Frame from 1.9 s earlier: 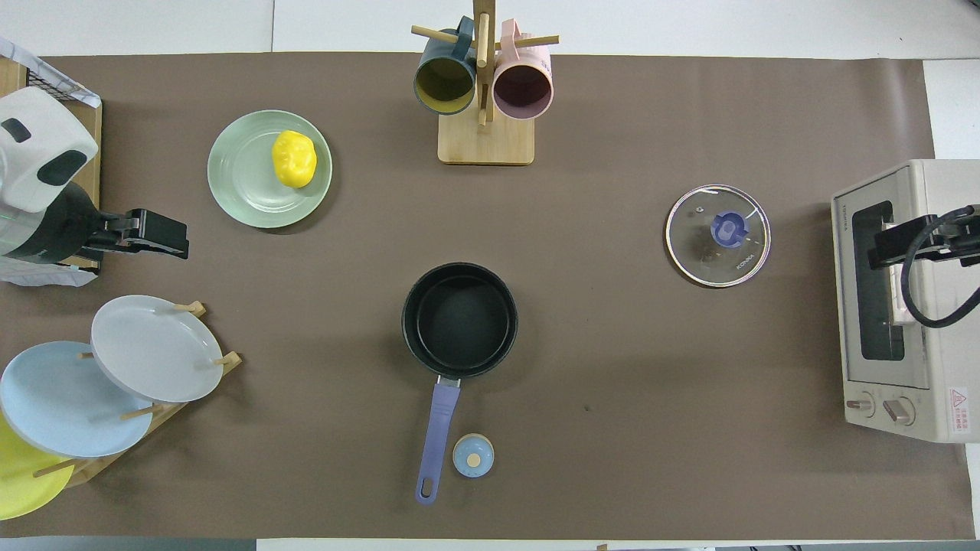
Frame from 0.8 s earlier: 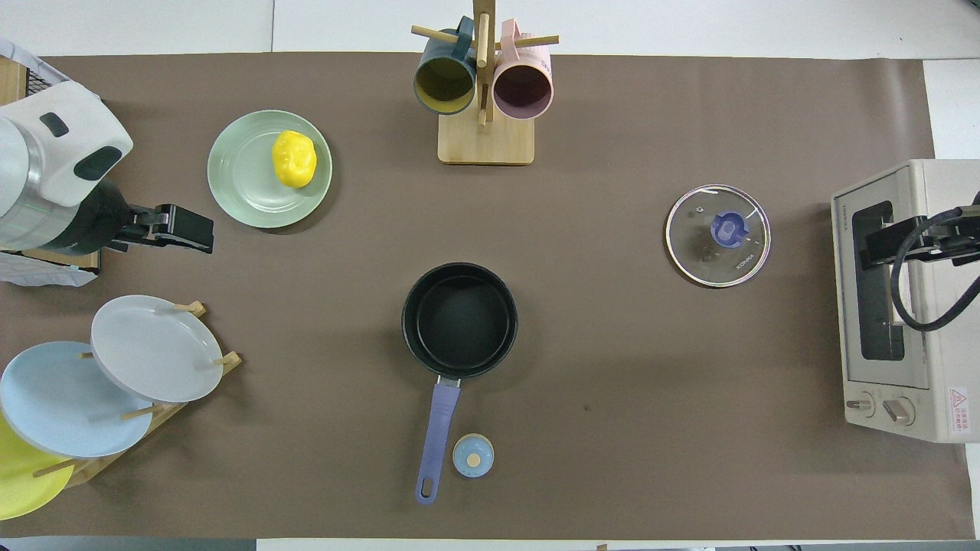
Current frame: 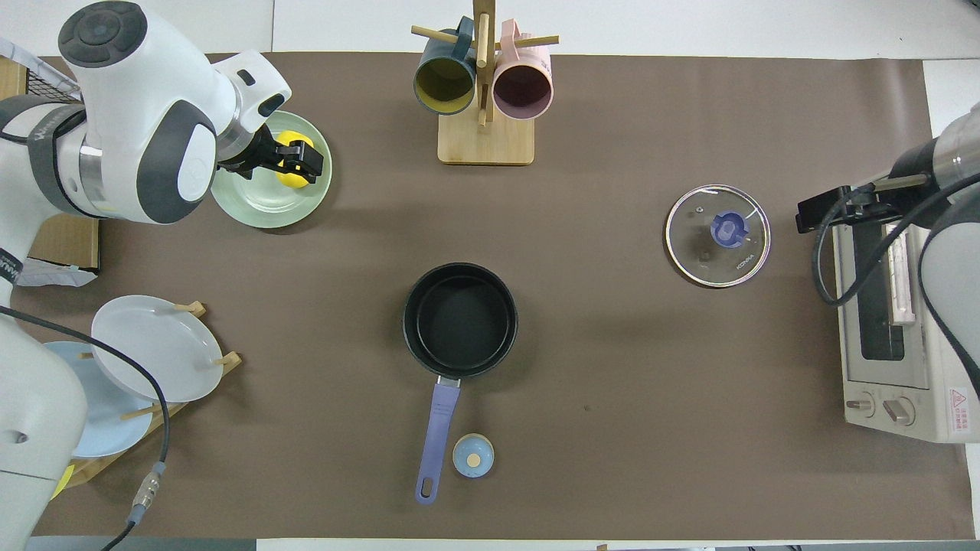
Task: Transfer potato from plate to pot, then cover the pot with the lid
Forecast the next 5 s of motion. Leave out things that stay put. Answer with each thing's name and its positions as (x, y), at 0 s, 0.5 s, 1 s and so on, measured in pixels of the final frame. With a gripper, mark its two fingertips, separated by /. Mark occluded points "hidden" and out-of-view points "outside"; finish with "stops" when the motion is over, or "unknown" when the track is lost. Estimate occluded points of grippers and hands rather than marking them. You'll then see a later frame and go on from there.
yellow potato: (294, 159) (294, 159) (294, 159) (294, 159) (294, 159) (293, 160) (290, 160) (285, 161) (281, 190) (364, 262) (442, 314)
glass lid with blue knob: (717, 236) (717, 236) (717, 236) (717, 236) (717, 236) (717, 236) (717, 237) (717, 239) (717, 235) (733, 233) (752, 232)
robot's left gripper: (310, 173)/(251, 170) (317, 158)/(261, 154) (317, 153)/(262, 150) (316, 151)/(262, 150) (318, 153)/(265, 153) (315, 156)/(263, 156) (305, 154)/(267, 154) (300, 153)/(262, 153) (280, 163)/(233, 169) (381, 250)/(329, 262) (468, 300)/(424, 313)
robot's right gripper: (879, 213)/(802, 222) (788, 185)/(726, 197) (748, 210)/(695, 229) (752, 204)/(703, 222) (747, 211)/(696, 225) (747, 215)/(697, 229) (740, 218)/(701, 228) (737, 221)/(703, 230) (737, 216)/(703, 225) (761, 210)/(722, 221) (779, 210)/(738, 221)

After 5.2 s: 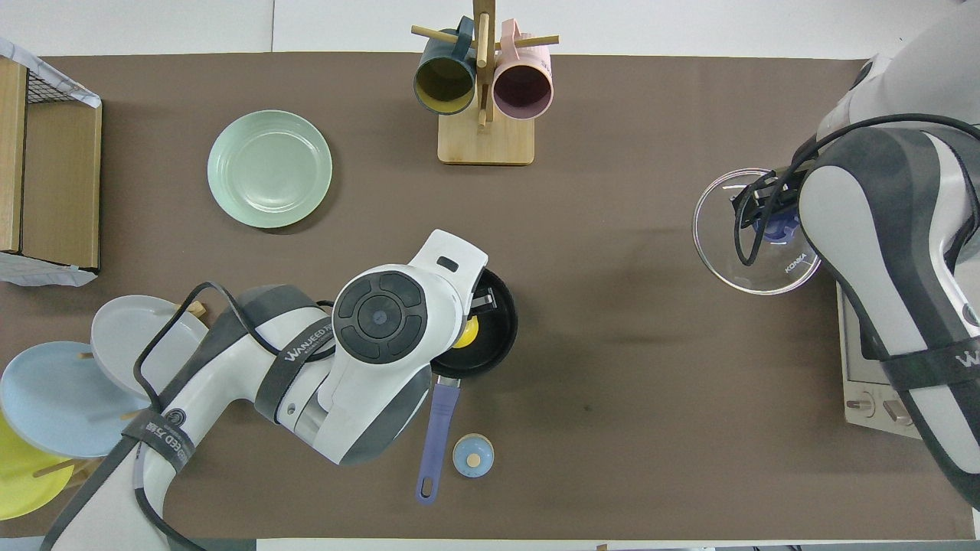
glass lid with blue knob: (758, 231) (752, 232) (747, 232) (744, 233) (743, 233) (721, 235) (605, 253) (494, 286) (451, 309) (454, 315) (458, 318)
robot's left gripper: (471, 303)/(430, 316) (481, 319)/(442, 330) (483, 323)/(445, 334) (487, 326)/(442, 338) (488, 322)/(434, 336) (442, 285)/(378, 303) (269, 264)/(190, 273) (167, 256)/(84, 259) (133, 251)/(44, 254) (137, 234)/(54, 236) (143, 237)/(58, 238)
robot's right gripper: (784, 209)/(741, 219) (771, 211)/(729, 222) (771, 211)/(728, 221) (771, 211)/(728, 221) (770, 211)/(727, 221) (757, 212)/(714, 221) (631, 227)/(585, 230) (501, 289)/(455, 291) (468, 298)/(425, 299) (472, 302)/(431, 304) (476, 306)/(435, 308)

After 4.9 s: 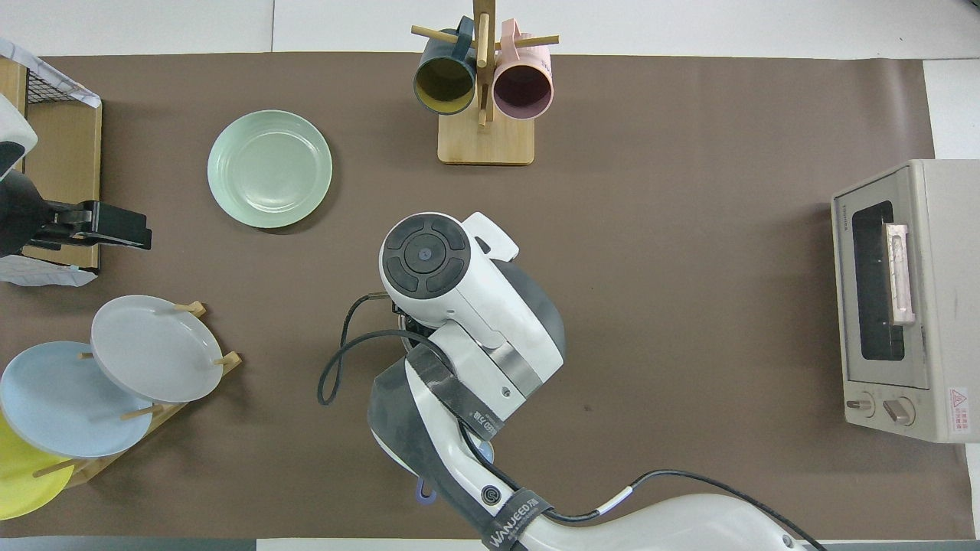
robot's right gripper: (476, 306)/(435, 307) (477, 307)/(436, 308) (479, 306)/(434, 307) (501, 286)/(438, 285) (619, 224)/(547, 224) (787, 200)/(705, 196) (840, 215)/(761, 219) (899, 245)/(814, 250) (911, 252)/(826, 255) (926, 253)/(841, 254) (946, 260)/(860, 262)

